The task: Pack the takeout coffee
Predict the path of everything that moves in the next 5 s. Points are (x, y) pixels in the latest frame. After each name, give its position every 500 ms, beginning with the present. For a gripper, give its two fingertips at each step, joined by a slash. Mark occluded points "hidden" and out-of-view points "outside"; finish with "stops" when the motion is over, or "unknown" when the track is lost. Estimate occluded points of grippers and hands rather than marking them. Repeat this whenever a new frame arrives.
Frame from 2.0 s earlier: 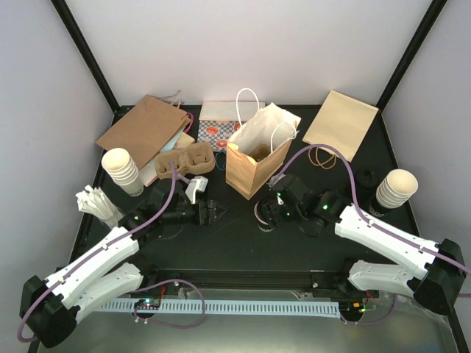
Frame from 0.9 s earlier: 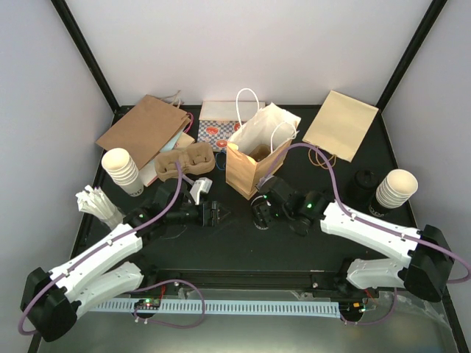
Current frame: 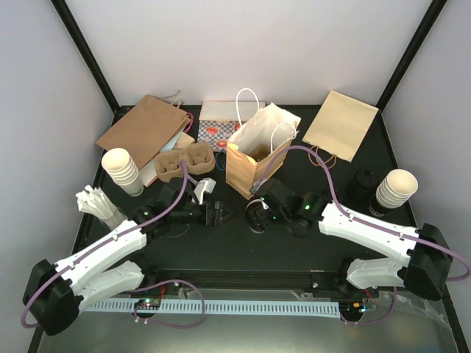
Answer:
black plastic lid: (258, 215) (258, 215) (262, 212) (264, 211) (263, 211) (260, 210) (258, 209) (258, 208) (260, 207) stops
robot's right gripper: (251, 218)/(267, 207) (251, 218)/(267, 207) (258, 217)/(275, 207) (256, 213)/(273, 203) (256, 214)/(273, 205) (253, 213)/(270, 203) (250, 211)/(267, 202) (249, 210)/(265, 201) (254, 212)/(271, 201) (255, 206)/(272, 197) (255, 207)/(272, 197)

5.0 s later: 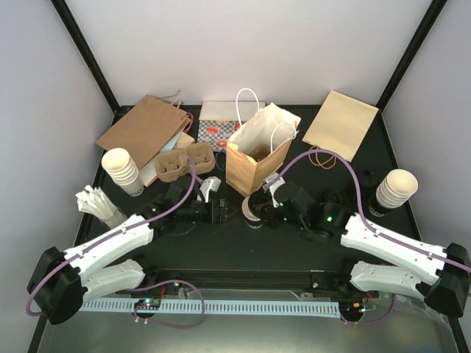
black plastic lid: (261, 205) (260, 207) (258, 208) (256, 208) (255, 207) (253, 206) stops
robot's right gripper: (255, 208)/(272, 197) (253, 211)/(270, 200) (251, 211)/(267, 201) (250, 213)/(266, 202) (249, 212)/(265, 201) (246, 210)/(262, 199) (248, 211)/(263, 200) (248, 209)/(264, 198) (247, 210)/(262, 198) (245, 208)/(260, 196) (243, 208)/(258, 196)

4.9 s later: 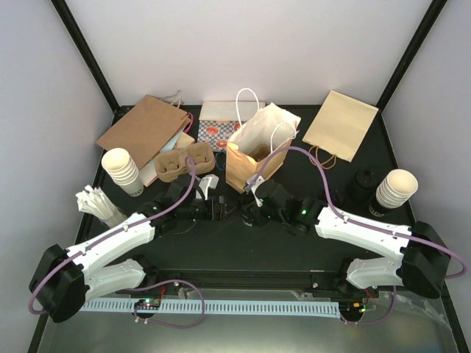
black paper coffee cup: (250, 210) (249, 210) (248, 209) (246, 212) (244, 218) stops
black plastic lid: (251, 205) (249, 205) (248, 204) (246, 207) (245, 213) (244, 215) stops
robot's left gripper: (222, 207)/(237, 207) (222, 207)/(237, 207) (222, 204)/(237, 203) (221, 201)/(236, 200) (222, 203)/(236, 203) (219, 211)/(233, 211) (219, 214)/(231, 214) (219, 213)/(228, 213) (222, 215)/(229, 214) (223, 216)/(228, 216) (216, 220)/(224, 220)
robot's right gripper: (243, 208)/(258, 196) (242, 209)/(257, 196) (241, 208)/(256, 196) (238, 211)/(252, 199) (237, 220)/(251, 207) (236, 222)/(250, 208) stops

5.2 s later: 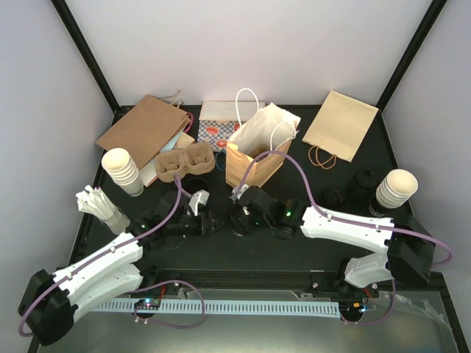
black paper coffee cup: (241, 220) (240, 222) (240, 230) (238, 235) stops
black plastic lid: (241, 215) (240, 217) (240, 226) (238, 231) stops
robot's left gripper: (219, 224)/(226, 223) (223, 228)/(229, 226) (216, 214)/(223, 213) (219, 223)/(226, 223) (222, 223)/(228, 223) (225, 221)/(231, 220) (226, 221)/(231, 221) (216, 223)/(225, 223) (220, 244)/(227, 242) (226, 243)/(231, 240) (226, 243)/(231, 239)
robot's right gripper: (233, 222)/(247, 209) (233, 220)/(248, 209) (233, 233)/(246, 219) (231, 238)/(242, 222) (231, 239)/(242, 223) (231, 239)/(242, 223) (231, 239)/(242, 222) (230, 234)/(244, 221) (228, 231)/(244, 219) stops

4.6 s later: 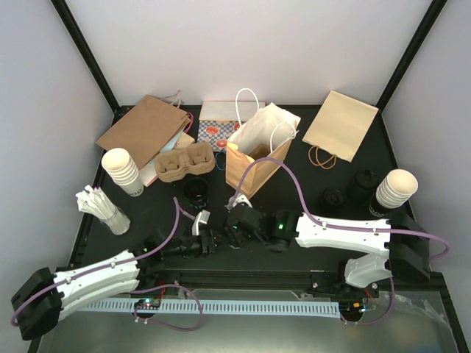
black paper coffee cup: (236, 232) (237, 232) (240, 232) (251, 230) (275, 209) (294, 195) (311, 182) (331, 162) (314, 166) (270, 188) (266, 216)
black plastic lid: (236, 229) (237, 229) (240, 228) (251, 227) (277, 204) (297, 189) (315, 176) (336, 158) (319, 163) (276, 186) (270, 217)
open paper bag with white handles: (260, 152) (260, 152) (260, 152) (260, 152) (260, 152) (260, 152) (258, 163) (256, 181) (253, 196) (248, 204) (249, 215)
brown pulp cup carrier: (255, 163) (255, 163) (255, 163) (255, 163) (255, 163) (255, 163) (255, 173) (255, 191) (253, 206) (249, 213) (250, 214)
black lidded cup: hidden hidden hidden hidden hidden hidden hidden (241, 203) (239, 211) (234, 218) (233, 217)
robot's left gripper: (227, 243)/(232, 240) (225, 242)/(229, 238) (219, 240)/(226, 236) (205, 214)/(216, 212) (208, 158)/(229, 160) (235, 125)/(249, 130) (242, 138)/(243, 138) (231, 157)/(231, 157) (229, 179)/(229, 179) (230, 184)/(231, 184) (233, 189)/(233, 189)
robot's right gripper: (228, 231)/(244, 220) (228, 231)/(244, 220) (229, 232)/(246, 221) (245, 231)/(261, 218) (271, 202)/(290, 191) (288, 193)/(309, 183) (304, 182)/(328, 173) (332, 164)/(360, 156) (323, 159)/(348, 146) (273, 200)/(285, 176) (272, 241)/(276, 216)

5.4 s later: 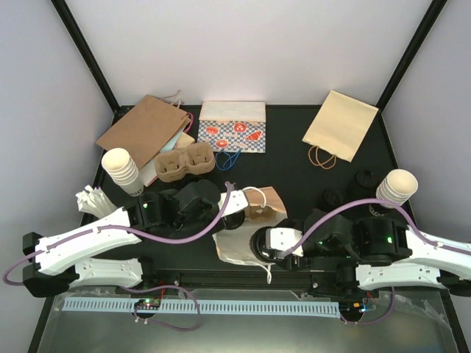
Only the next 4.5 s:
black paper coffee cup: (266, 239) (266, 224) (264, 227) (256, 237) (255, 239) (258, 236) (261, 234) (263, 232) stops
black plastic lid: (266, 244) (265, 230) (263, 234) (254, 245) (254, 247) (258, 244) (261, 241) (263, 240) stops
open paper bag with white handles: (251, 227) (253, 229) (255, 231) (253, 235) (253, 236) stops
robot's left gripper: (234, 206)/(234, 206) (238, 210)/(238, 210) (239, 211)/(239, 211) (234, 217)/(234, 217) (237, 224)/(237, 224) stops
robot's right gripper: (270, 258)/(270, 231) (265, 246)/(265, 222) (265, 247)/(265, 225) (255, 261)/(252, 240) (256, 263)/(253, 242) (259, 261)/(256, 240) (261, 254)/(261, 233) (259, 247)/(260, 227) stops

